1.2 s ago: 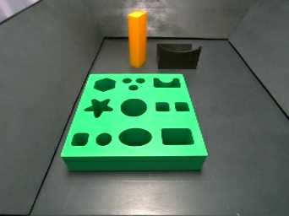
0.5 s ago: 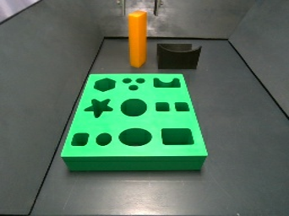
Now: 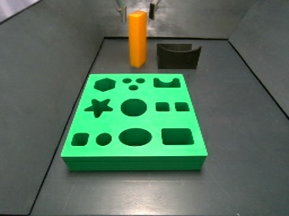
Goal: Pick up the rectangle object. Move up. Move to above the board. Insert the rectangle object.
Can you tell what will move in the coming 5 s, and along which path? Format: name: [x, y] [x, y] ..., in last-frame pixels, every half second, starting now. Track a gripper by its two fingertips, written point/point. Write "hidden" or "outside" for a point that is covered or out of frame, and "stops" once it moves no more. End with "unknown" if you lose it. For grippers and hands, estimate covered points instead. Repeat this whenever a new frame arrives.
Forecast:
orange rectangular block: [138, 39] [138, 39] [137, 39] [138, 38] [139, 37] [140, 25] [143, 6] [143, 1] [141, 0] stops
gripper: [151, 20]/[127, 23] [146, 28]/[126, 34] [142, 30]/[133, 33] [142, 30]/[133, 33] [145, 28]/[136, 31] [146, 13]/[136, 15] outside outside outside outside outside

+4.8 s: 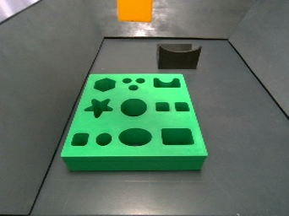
orange rectangular block: [135, 0] [144, 0] [158, 41] [170, 69] [179, 76] [187, 83] [196, 88] [196, 88] [195, 87] [189, 92] [182, 100]
gripper: outside outside [176, 30]/[148, 30] [185, 61]/[157, 62] [196, 67]/[168, 70] [196, 72]/[167, 75] [212, 79]/[182, 81] [212, 78]/[183, 80] [209, 77]/[181, 80] [204, 83]/[176, 84] [195, 90]/[169, 91]

